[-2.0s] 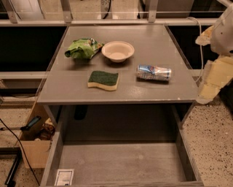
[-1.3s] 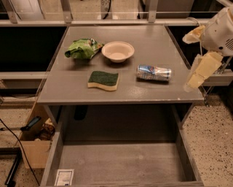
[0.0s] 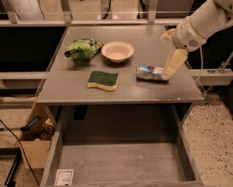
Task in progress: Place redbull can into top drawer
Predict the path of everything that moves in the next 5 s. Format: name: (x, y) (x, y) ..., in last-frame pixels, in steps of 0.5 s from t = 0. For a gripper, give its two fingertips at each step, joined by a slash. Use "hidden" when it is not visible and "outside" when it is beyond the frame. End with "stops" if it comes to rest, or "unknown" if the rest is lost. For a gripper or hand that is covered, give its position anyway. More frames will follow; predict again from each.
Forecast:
blue and silver redbull can: (154, 73) (154, 73) (154, 73) (154, 73) (154, 73) (154, 73) (153, 72) (153, 72) (154, 73) (166, 74) (177, 83)
robot gripper: (165, 78)/(161, 38) (163, 81)/(159, 43) (160, 85)/(156, 48) (158, 87)/(154, 51) (157, 87)/(153, 54) (155, 85)/(153, 59) (153, 79)/(153, 65) (153, 79)/(153, 65) (154, 80)/(154, 65) (165, 81)/(165, 66) (175, 91)/(176, 74)

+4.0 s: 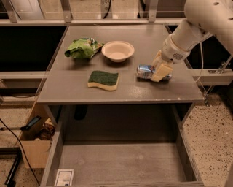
blue and silver redbull can: (154, 73) (166, 74) (177, 83) (184, 100) (182, 110) (176, 119) (161, 141) (143, 156) (124, 157) (125, 153) (129, 151)
robot gripper: (154, 80)/(154, 65) (165, 81)/(165, 66) (175, 91)/(176, 74) (180, 110)/(183, 90) (177, 120)/(182, 100) (171, 129)/(176, 110) (156, 150)/(160, 131) (139, 166)/(142, 146) (120, 166)/(124, 147) (122, 161)/(125, 144) (126, 159)/(129, 143)

